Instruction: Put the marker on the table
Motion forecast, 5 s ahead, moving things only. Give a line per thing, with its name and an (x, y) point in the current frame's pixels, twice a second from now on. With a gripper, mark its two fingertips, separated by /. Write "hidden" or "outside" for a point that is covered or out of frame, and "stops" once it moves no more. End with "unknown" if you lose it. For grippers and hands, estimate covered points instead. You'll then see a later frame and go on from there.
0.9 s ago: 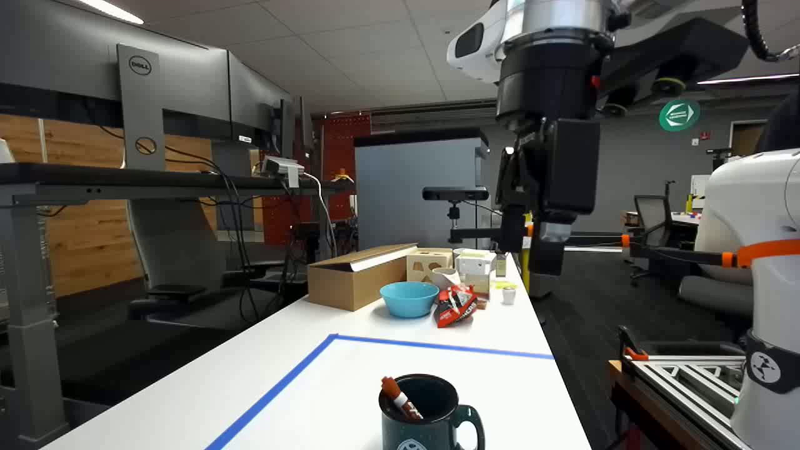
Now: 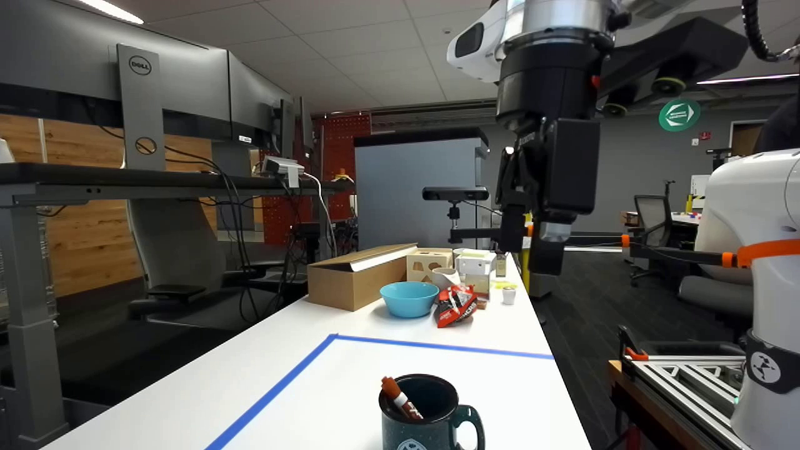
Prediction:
red-brown Expo marker: (414, 416) (414, 416) (414, 416) (414, 416) (414, 416) (414, 416) (414, 416) (414, 416) (409, 415) (404, 415) (396, 411)
gripper: (508, 251)/(540, 272) (497, 266)/(524, 292) (445, 279)/(450, 309) (427, 295)/(423, 328) (425, 321)/(418, 355) (423, 348)/(419, 370) (422, 360)/(417, 387) (413, 376)/(408, 406) (399, 386)/(393, 413) (388, 397)/(385, 408) (386, 397)/(383, 408)

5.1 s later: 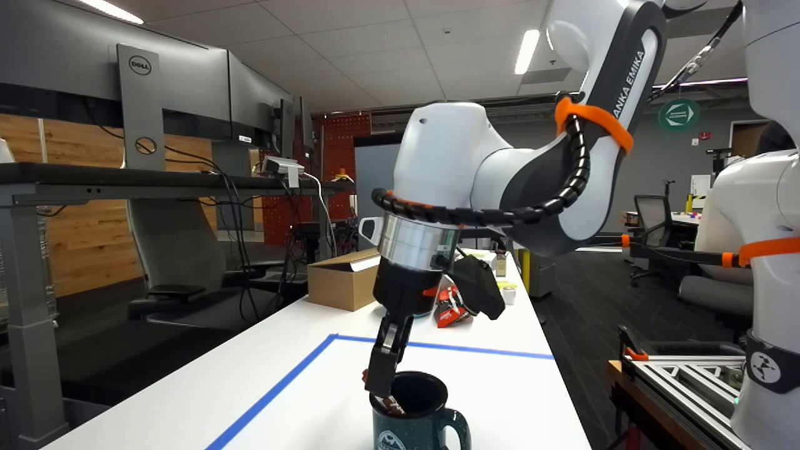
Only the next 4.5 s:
red-brown Expo marker: (394, 409) (370, 352) (332, 384) (292, 422) hidden hidden hidden hidden hidden hidden
gripper: (382, 391)/(378, 402) (361, 327)/(355, 335) (301, 312)/(291, 321) (272, 386)/(260, 398) (267, 435)/outside (271, 443)/outside (276, 432)/outside (270, 349)/(213, 400) (345, 271)/(298, 310) (345, 286)/(299, 328)

